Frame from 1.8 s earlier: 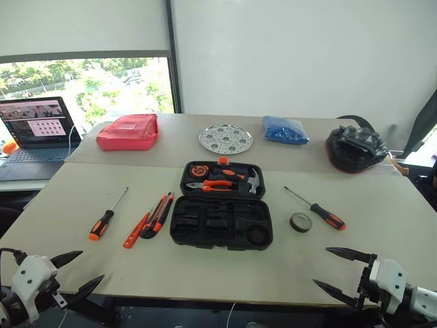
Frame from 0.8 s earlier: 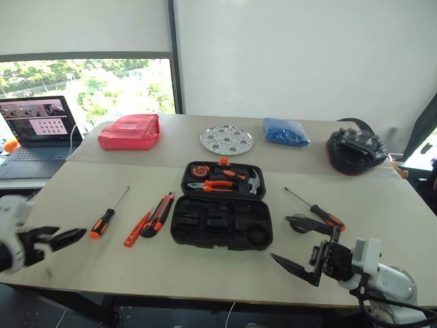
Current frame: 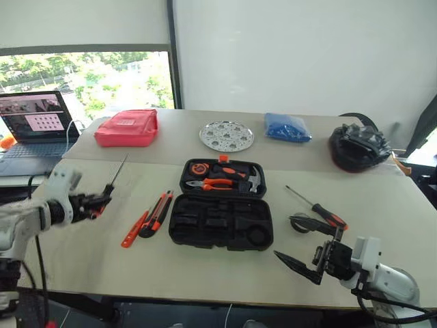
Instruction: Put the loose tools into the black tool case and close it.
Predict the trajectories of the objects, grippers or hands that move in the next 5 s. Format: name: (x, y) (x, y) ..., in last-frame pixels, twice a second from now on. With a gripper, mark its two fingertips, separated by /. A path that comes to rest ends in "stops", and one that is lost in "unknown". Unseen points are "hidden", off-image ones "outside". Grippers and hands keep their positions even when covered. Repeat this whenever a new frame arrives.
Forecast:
black and orange screwdriver: (107, 192) (173, 198) (205, 201) (208, 201) stops
black and orange screwdriver: (322, 210) (319, 209) (322, 210) (324, 211) (324, 211) (325, 212) (324, 212) (323, 211) (321, 210) (322, 209) (285, 205)
orange voltage tester pen: (135, 229) (134, 230) (138, 228) (142, 226) (142, 225) (143, 225) (144, 226) (142, 228) (138, 229) stops
left gripper: (106, 195)/(111, 199) (165, 196)/(169, 204) (196, 198)/(197, 206) (206, 196)/(204, 205) (208, 194)/(206, 201) (208, 197)/(206, 201) (208, 200)/(206, 204) (193, 203)/(193, 213) (168, 206)/(172, 226) (146, 210)/(152, 240) (145, 212)/(153, 241)
right gripper: (288, 217)/(273, 251) (306, 221)/(285, 252) (312, 224)/(288, 253) (306, 229)/(283, 258) (303, 233)/(281, 262) (303, 235)/(281, 264) (314, 234)/(290, 260) (325, 224)/(302, 246) (331, 210)/(310, 228) (328, 204)/(313, 217) (287, 200)/(278, 212)

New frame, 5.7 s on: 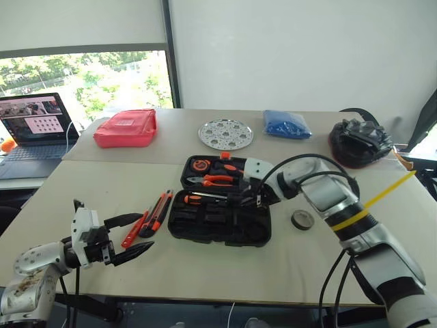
black and orange screwdriver: (234, 200) (232, 206) (234, 205) (234, 208) stops
orange voltage tester pen: (135, 230) (133, 230) (135, 230) (135, 230) (131, 232) (130, 233) (128, 234) (132, 232) (133, 231) (130, 230) (114, 228)
left gripper: (143, 215)/(154, 242) (143, 217)/(154, 243) (143, 217)/(155, 243) (143, 217)/(155, 243) (142, 215)/(154, 241) (141, 216)/(154, 242) (140, 218)/(154, 243) (97, 230)/(116, 249) (82, 241)/(105, 250) (117, 227)/(135, 235) (112, 226)/(120, 231)
right gripper: (229, 195)/(229, 204) (229, 202)/(229, 210) (231, 201)/(231, 209) (231, 204)/(231, 212) (236, 199)/(227, 210) (230, 203)/(226, 210) (223, 206)/(224, 211) (260, 198)/(258, 217) (296, 207)/(289, 241) (270, 201)/(265, 240) (269, 205)/(264, 244)

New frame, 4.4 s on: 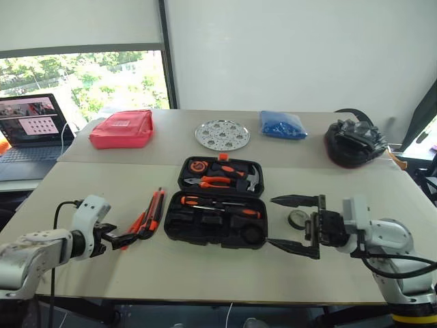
orange voltage tester pen: (133, 231) (118, 229) (150, 212) (191, 206) (203, 210) (202, 210) (199, 211) (198, 211) (200, 211) stops
left gripper: (117, 227)/(139, 236) (113, 226)/(123, 232) (145, 209)/(149, 216) (181, 202)/(182, 211) (193, 205)/(194, 214) (194, 206)/(194, 215) (190, 206)/(190, 215) (191, 206)/(190, 215) (194, 206)/(193, 213) (198, 206)/(196, 211) (199, 206)/(197, 211)
right gripper: (270, 200)/(266, 239) (269, 205)/(265, 244) (276, 209)/(271, 247) (281, 214)/(274, 251) (281, 215)/(272, 252) (279, 214)/(270, 251) (278, 214)/(269, 251) (277, 215)/(269, 251) stops

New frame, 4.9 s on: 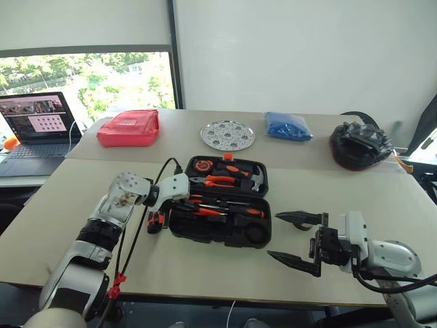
orange and black utility knife: (156, 212) (156, 212) (155, 212) (157, 211) (155, 213) (154, 211) (148, 194) (195, 218) (210, 226) (214, 227) (214, 229)
left gripper: (199, 206)/(197, 210) (201, 206)/(198, 211) (198, 201)/(195, 205) (91, 231)/(112, 243) (128, 214)/(139, 220) (153, 205)/(164, 207) (146, 190)/(158, 194) (189, 212)/(194, 227) (201, 221)/(204, 235) (205, 220)/(209, 235) (215, 206)/(213, 224)
right gripper: (274, 215)/(266, 251) (274, 215)/(266, 251) (274, 213)/(266, 248) (284, 210)/(274, 244) (280, 205)/(271, 241) (275, 202)/(266, 238) (276, 204)/(265, 239) (282, 209)/(272, 245) (284, 212)/(272, 247) (282, 212)/(270, 247) (279, 211)/(267, 247)

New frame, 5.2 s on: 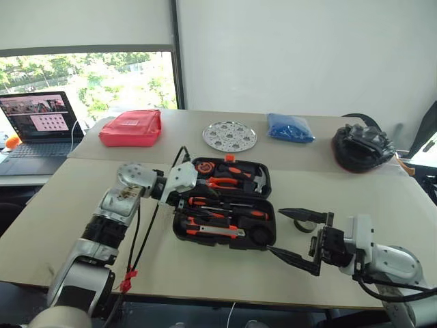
roll of black tape: (305, 223) (307, 223) (307, 223) (306, 223) (303, 222) (300, 222) (277, 224) (255, 225) (261, 230) (263, 235) (262, 237)
left gripper: (220, 197)/(214, 217) (209, 219)/(206, 225) (211, 220)/(207, 226) (202, 221)/(200, 232) (168, 216)/(168, 247) (172, 213)/(174, 245) (176, 216)/(178, 249) (180, 219)/(182, 253) (172, 211)/(177, 240) (161, 201)/(171, 225) (158, 199)/(166, 211)
right gripper: (278, 210)/(266, 246) (277, 208)/(264, 244) (277, 207)/(264, 242) (297, 218)/(283, 250) (343, 244)/(325, 269) (304, 215)/(295, 239) (280, 220)/(273, 238) (255, 225)/(250, 236) (267, 218)/(265, 233) (276, 208)/(276, 228) (285, 208)/(284, 219)

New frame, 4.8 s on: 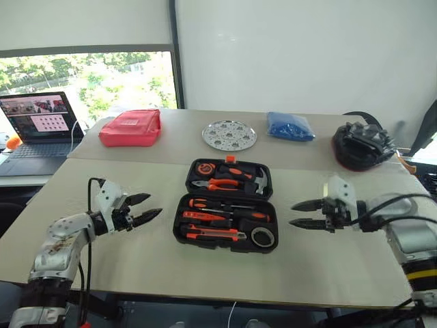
black and orange screwdriver: (214, 204) (211, 205) (208, 211) (206, 218) (206, 221) (206, 220) (205, 220) (206, 221) (209, 228) hidden hidden
black and orange screwdriver: (241, 215) (239, 215) (236, 220) (235, 228) (235, 231) (236, 231) (235, 230) (236, 230) (240, 235) hidden hidden
orange voltage tester pen: (205, 217) (202, 218) (199, 223) (196, 232) (196, 235) (197, 235) (196, 234) (197, 236) (201, 244) hidden hidden
orange and black utility knife: (214, 233) (211, 234) (207, 241) (205, 250) (205, 255) (206, 255) (205, 254) (207, 255) (213, 263) hidden hidden
roll of black tape: (263, 237) (260, 238) (258, 244) (258, 253) (259, 258) (259, 258) (259, 256) (261, 256) (268, 260) hidden hidden
black tool case: (227, 208) (224, 208) (221, 213) (219, 221) (219, 224) (220, 223) (219, 222) (221, 217) (226, 226) (228, 241) (228, 247)
left gripper: (151, 195)/(163, 209) (167, 205)/(170, 213) (167, 213)/(168, 219) (155, 213)/(163, 221) (171, 200)/(174, 206) (185, 192)/(184, 197) (182, 193)/(181, 197) (175, 192)/(175, 197) (172, 204)/(172, 209) (167, 215)/(170, 236) (145, 225)/(150, 251)
right gripper: (291, 208)/(289, 222) (277, 208)/(277, 215) (273, 208)/(271, 214) (280, 202)/(272, 214) (275, 198)/(271, 207) (264, 198)/(264, 203) (261, 197)/(261, 202) (268, 195)/(267, 200) (278, 203)/(273, 209) (285, 208)/(280, 229) (307, 228)/(305, 257)

